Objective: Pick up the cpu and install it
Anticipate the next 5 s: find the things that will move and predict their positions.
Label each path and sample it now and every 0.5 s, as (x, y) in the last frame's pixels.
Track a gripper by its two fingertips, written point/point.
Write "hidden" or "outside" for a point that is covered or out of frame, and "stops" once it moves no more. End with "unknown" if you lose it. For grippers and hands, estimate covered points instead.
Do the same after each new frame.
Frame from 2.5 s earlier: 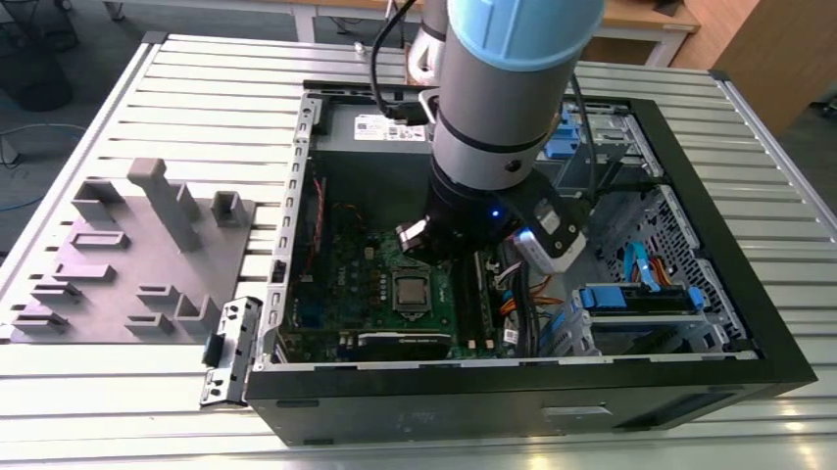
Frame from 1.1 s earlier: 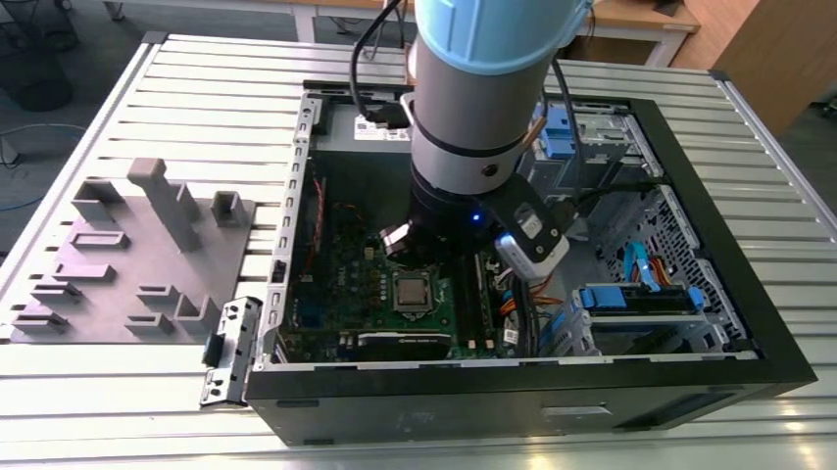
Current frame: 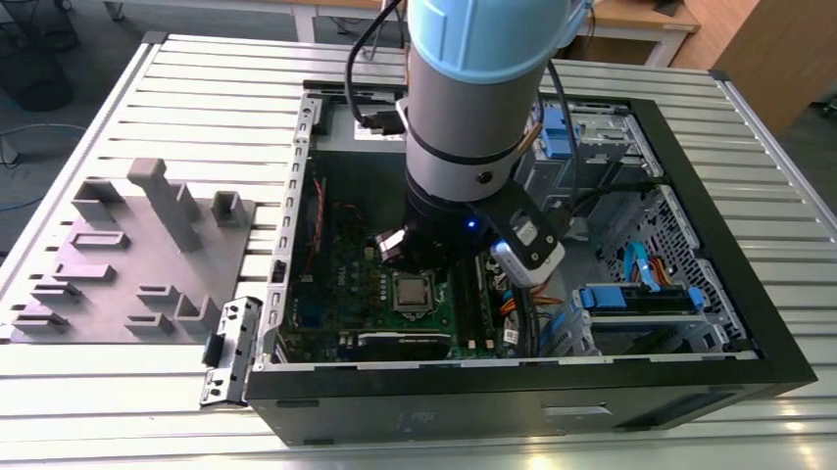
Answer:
gripper: (440, 278)/(440, 279) (440, 278)/(440, 279) (440, 279)/(439, 279) (438, 281)/(437, 281) (434, 283)/(433, 283) (432, 284)/(432, 284) (432, 285)/(431, 286) (431, 289)/(430, 289) stops

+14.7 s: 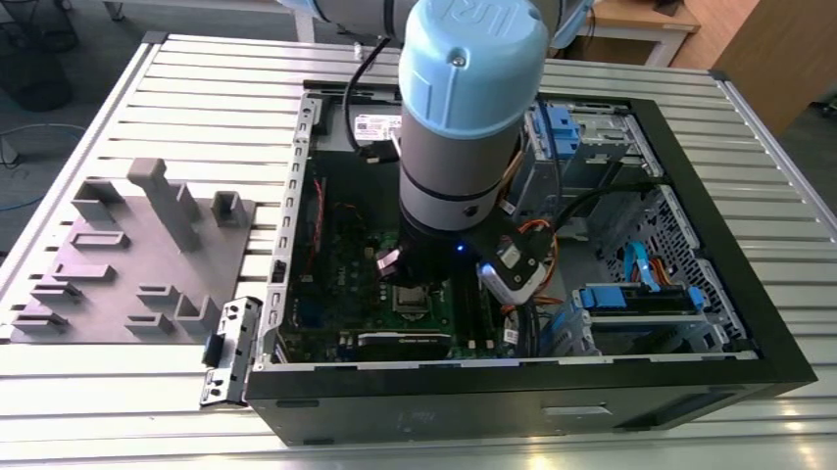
gripper: (435, 290)/(434, 290) (435, 285)/(435, 285) (436, 279)/(435, 280) (436, 273)/(435, 273) (435, 264)/(435, 264) (435, 267)/(435, 267) (436, 280)/(436, 280) (436, 293)/(435, 293) (431, 299)/(431, 299) (429, 308)/(429, 308) (429, 315)/(428, 315)

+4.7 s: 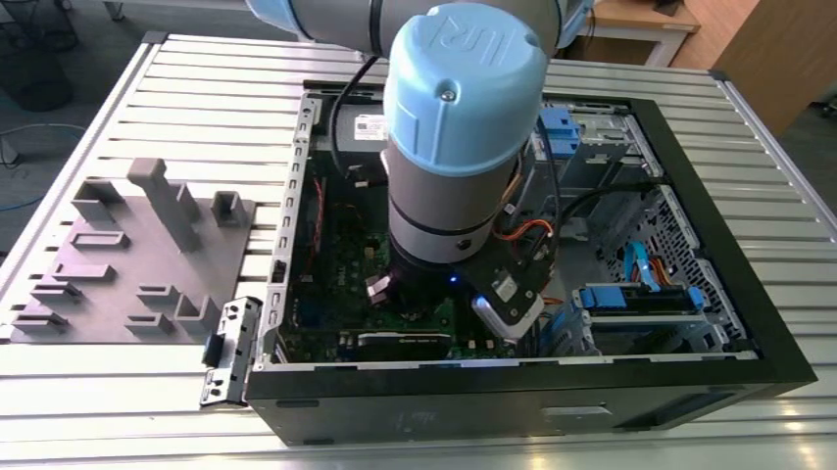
gripper: (429, 311)/(429, 311) (428, 316)/(428, 316) (422, 317)/(421, 318) (411, 318)/(411, 319) (404, 320)/(403, 320) stops

